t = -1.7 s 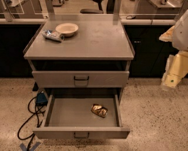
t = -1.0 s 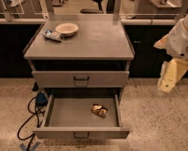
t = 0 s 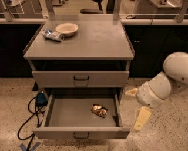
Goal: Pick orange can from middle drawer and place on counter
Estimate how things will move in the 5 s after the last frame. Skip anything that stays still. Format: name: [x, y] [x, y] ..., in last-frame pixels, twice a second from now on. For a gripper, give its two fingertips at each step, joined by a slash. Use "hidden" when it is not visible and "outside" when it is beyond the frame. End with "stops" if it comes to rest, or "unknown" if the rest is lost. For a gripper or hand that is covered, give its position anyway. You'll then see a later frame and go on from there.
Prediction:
robot gripper with yellow fingers: [135, 130]/[125, 93] [135, 131]/[124, 95] [124, 131]/[119, 96] [112, 128]/[114, 94] [108, 128]/[113, 93] [100, 132]/[109, 96] [95, 130]/[106, 97] [93, 127]/[106, 96] [89, 124]/[102, 96] [85, 123]/[99, 96] [83, 123]/[98, 96]

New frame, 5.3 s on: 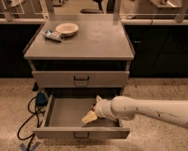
crushed orange can: [99, 111] [99, 111] [99, 111] [99, 111] [99, 111] [99, 111] [99, 111] [99, 111] [97, 114] [95, 116] [95, 115]
robot gripper with yellow fingers: [82, 122]/[97, 96] [81, 122]/[95, 97] [80, 119]/[93, 97] [81, 116]/[92, 96] [83, 114]/[94, 95] [84, 115]/[96, 97] [89, 116]/[101, 98] [88, 118]/[100, 99] [86, 119]/[98, 102] [86, 119]/[96, 104] [87, 117]/[95, 106]

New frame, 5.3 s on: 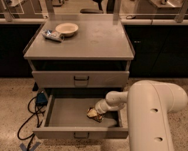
crushed orange can: [96, 115] [96, 113] [96, 110] [96, 109] [99, 108] [108, 109] [118, 104] [116, 103] [111, 91] [104, 73] [97, 56]
robot gripper with yellow fingers: [88, 115]/[93, 107] [88, 113]/[94, 105] [88, 111]/[94, 102] [88, 110]/[94, 101] [90, 109]/[96, 99] [99, 109]/[106, 99] [108, 103]/[115, 92] [105, 103]/[113, 91] [99, 92]/[107, 79] [92, 76]/[100, 60] [84, 60]/[93, 42]

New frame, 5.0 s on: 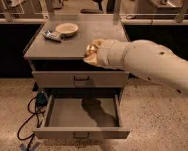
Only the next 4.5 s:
crushed orange can: [97, 56] [88, 40] [85, 35] [85, 35] [82, 35] [83, 38] [85, 39] [84, 39] [84, 39] [84, 41]
robot gripper with yellow fingers: [84, 60]/[93, 42] [74, 44]/[82, 25] [71, 39]/[80, 20] [71, 39]/[79, 20] [70, 37]/[77, 22] [73, 40]/[79, 26] [74, 41]/[81, 28] [74, 41]/[81, 27] [74, 41]/[80, 27] [73, 48]/[85, 21]

